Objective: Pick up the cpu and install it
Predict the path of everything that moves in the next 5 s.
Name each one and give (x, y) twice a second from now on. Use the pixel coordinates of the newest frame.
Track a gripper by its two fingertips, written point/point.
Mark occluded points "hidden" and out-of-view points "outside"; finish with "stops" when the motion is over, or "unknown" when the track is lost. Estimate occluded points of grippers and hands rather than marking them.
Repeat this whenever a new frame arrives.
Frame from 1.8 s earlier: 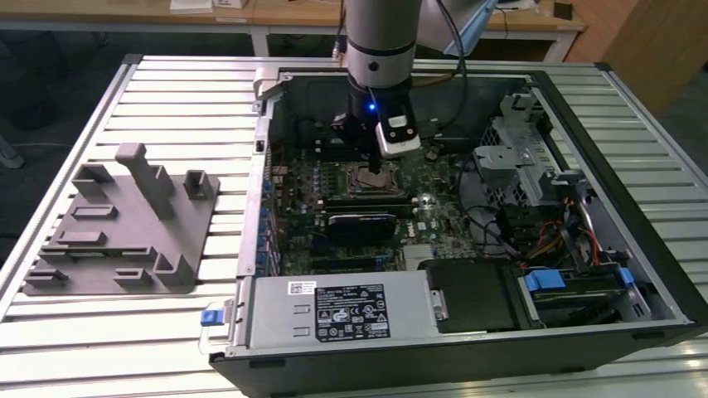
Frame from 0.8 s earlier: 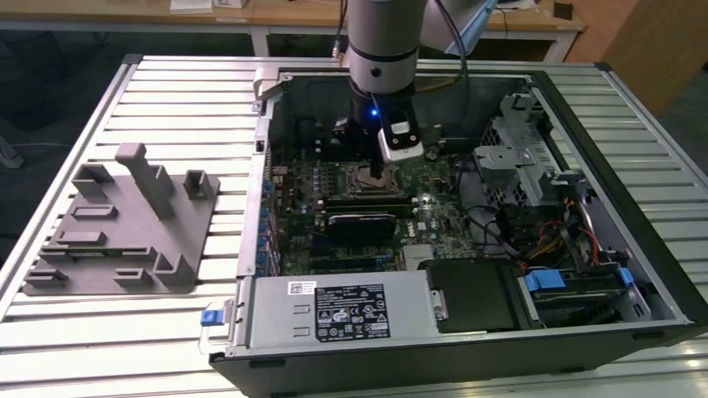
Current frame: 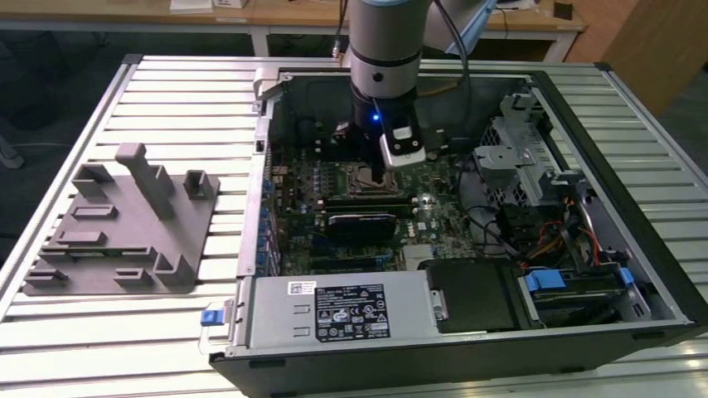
gripper: (377, 178)/(377, 178) (378, 180)/(377, 180) (378, 182)/(377, 182) (378, 184)/(378, 184) (378, 187)/(378, 187) (377, 188)/(376, 188) (375, 188)/(375, 188) (372, 188)/(372, 188) (368, 190)/(368, 190) (365, 192)/(365, 192) (362, 193)/(362, 193)

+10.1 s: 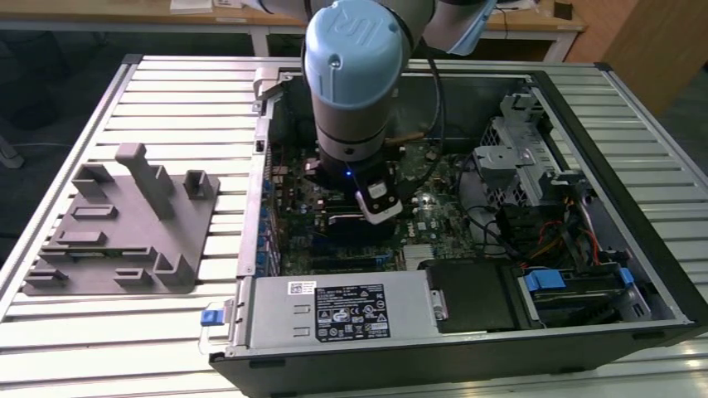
gripper: (349, 195)/(349, 194) (349, 193)/(349, 193) (349, 194)/(348, 194) (348, 194)/(347, 194) (348, 193)/(347, 193) (348, 190)/(348, 190) (348, 186)/(348, 186) stops

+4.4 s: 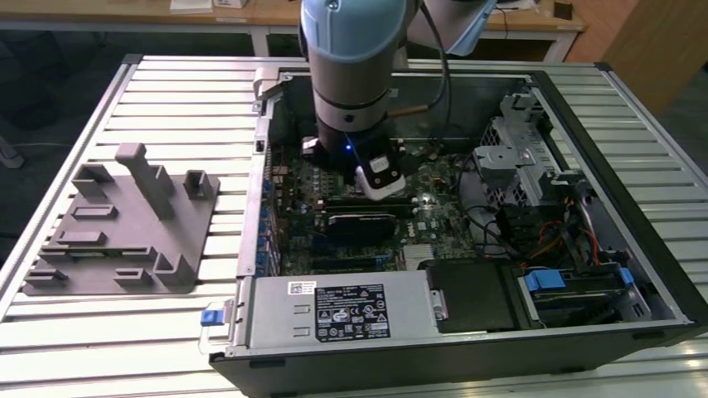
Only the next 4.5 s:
gripper: (349, 178)/(349, 178) (350, 182)/(349, 182) (355, 181)/(354, 181) (361, 180)/(360, 180) (366, 179)/(365, 179) (370, 177)/(369, 177) (372, 175)/(372, 175) (376, 173)/(375, 173) stops

